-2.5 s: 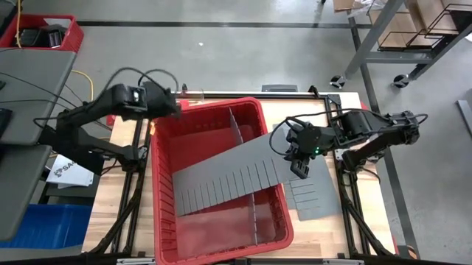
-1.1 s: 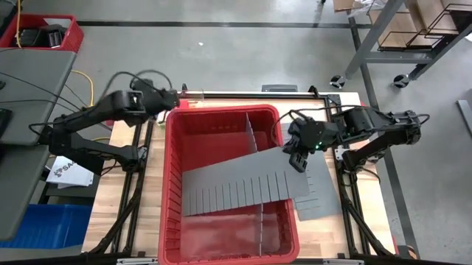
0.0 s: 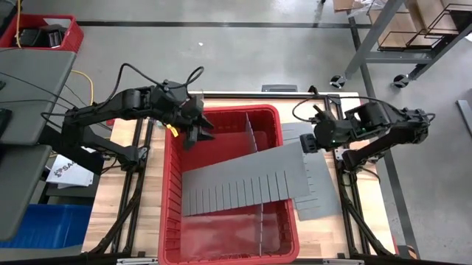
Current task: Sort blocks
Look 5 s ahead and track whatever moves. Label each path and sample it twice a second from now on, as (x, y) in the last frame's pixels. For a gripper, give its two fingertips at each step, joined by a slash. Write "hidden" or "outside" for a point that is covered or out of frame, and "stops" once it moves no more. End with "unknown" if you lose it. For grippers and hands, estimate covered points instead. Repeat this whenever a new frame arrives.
long grey slotted divider: (245, 181) (245, 181) (245, 181) (251, 175) (258, 169) (251, 171) (243, 173) (233, 145) (217, 99) (201, 53) (190, 46)
robot's left gripper: (214, 129)/(215, 139) (220, 141)/(221, 151) (229, 162)/(230, 174) (217, 159)/(217, 171) (221, 148)/(221, 161) (233, 133)/(230, 145) (234, 152)/(230, 161) (232, 163)/(232, 163) (222, 116)/(222, 116) (170, 49)/(170, 49) (145, 22)/(145, 22)
robot's right gripper: (303, 149)/(312, 148) (318, 180)/(325, 173) (301, 189)/(307, 186) (291, 189)/(295, 188) (305, 171)/(305, 171) (299, 171)/(299, 171) (292, 169)/(292, 169) (286, 157)/(286, 154) (310, 127)/(309, 116) (289, 155)/(289, 144) (260, 151)/(260, 138)

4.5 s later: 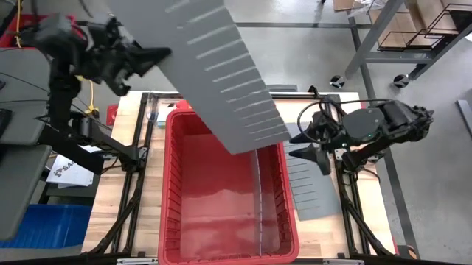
long grey slotted divider: (201, 53) (190, 46) (186, 38) (203, 35) (198, 35) (211, 44) (222, 57) (234, 87) (247, 118) (253, 147) (255, 175)
robot's left gripper: (170, 49)/(170, 49) (145, 22)/(145, 22) outside outside outside outside (194, 43)/(195, 49) (197, 83)/(199, 92) (184, 90)/(187, 100) (187, 120)/(190, 128) (184, 158)/(186, 164)
robot's right gripper: (289, 155)/(289, 144) (260, 151)/(260, 138) (258, 125)/(261, 113) (248, 114)/(252, 102) (249, 115)/(252, 104) (252, 121)/(253, 119) (267, 135)/(267, 135) (290, 156)/(290, 156) (304, 180)/(304, 180) (313, 206)/(313, 206) (313, 210)/(313, 210)

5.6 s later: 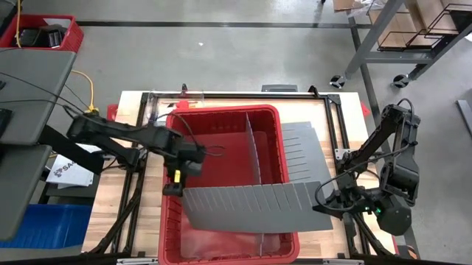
long grey slotted divider: (258, 208) (258, 208) (259, 208) (241, 200) (213, 186) (181, 177) (179, 184) (189, 187) (199, 187) (199, 186) (191, 184)
robot's left gripper: (183, 189)/(180, 197) (183, 186)/(179, 195) (181, 193)/(178, 201) (189, 177)/(189, 177) (193, 118)/(193, 118) (179, 114)/(179, 114) (179, 125)/(179, 125) (180, 119)/(180, 119) (182, 119)/(182, 119) (176, 110)/(176, 110) (175, 103)/(174, 104)
robot's right gripper: (314, 210)/(314, 210) (314, 211)/(314, 211) (314, 211)/(314, 211) (318, 212)/(318, 212) (292, 207)/(292, 207) (219, 200)/(219, 200) (210, 222)/(210, 222) (211, 234)/(211, 234) (228, 250)/(228, 250) (227, 246)/(227, 246) (213, 242)/(213, 242)

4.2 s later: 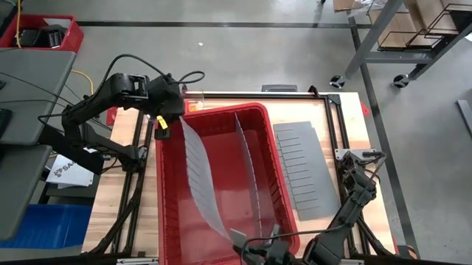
long grey slotted divider: (204, 187) (195, 185) (187, 184) (182, 184) (180, 183) stops
robot's left gripper: (179, 116)/(179, 116) (175, 106)/(175, 106) (173, 102)/(173, 102) (173, 101)/(173, 102) (171, 105)/(171, 105) (164, 101)/(164, 102) (168, 103)/(168, 103) stops
robot's right gripper: (234, 250)/(234, 250) (218, 244)/(218, 244) (210, 240)/(210, 240) (206, 237)/(206, 237) (205, 237)/(205, 237) (200, 233)/(200, 233) stops

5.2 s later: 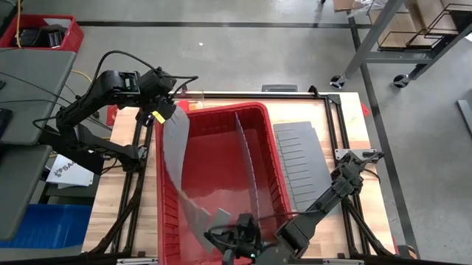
long grey slotted divider: (180, 183) (184, 186) (184, 187) (185, 190) (186, 197) (187, 202) (187, 202) (187, 202) (191, 199) (193, 198) (194, 198)
robot's left gripper: (169, 100)/(169, 100) (169, 101)/(169, 101) (169, 100)/(169, 100) (171, 100)/(170, 101) (171, 97)/(169, 105) (172, 87)/(172, 97) (163, 119)/(164, 123) (150, 111)/(150, 111) (152, 128)/(152, 128) (180, 127)/(180, 127) (185, 118)/(185, 118)
robot's right gripper: (204, 236)/(204, 236) (206, 247)/(206, 247) (201, 246)/(201, 246) (202, 246)/(202, 246) (202, 246)/(202, 246) (203, 250)/(203, 250) (204, 248)/(204, 248) (206, 249)/(206, 249) (210, 247)/(210, 247) (216, 247)/(216, 247) (224, 246)/(224, 246)

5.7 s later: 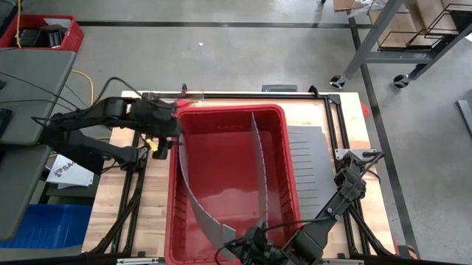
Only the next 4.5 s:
long grey slotted divider: (196, 198) (195, 199) (195, 199) (196, 198) (196, 198) (196, 196) (197, 185) (193, 183) (192, 182) (191, 175)
robot's left gripper: (185, 134)/(182, 145) (180, 142)/(173, 153) (177, 150)/(169, 161) (183, 148)/(176, 159) (185, 152)/(176, 161) (185, 156)/(185, 156) (192, 142)/(192, 142) (186, 147)/(186, 147) (185, 147)/(185, 147) (186, 140)/(186, 140)
robot's right gripper: (225, 247)/(225, 247) (225, 247)/(225, 247) (225, 247)/(225, 247) (225, 248)/(225, 248) (225, 248)/(225, 248) (222, 253)/(222, 253) (223, 253)/(223, 253) (219, 255)/(219, 255) (218, 252)/(218, 252) (217, 241)/(217, 241)

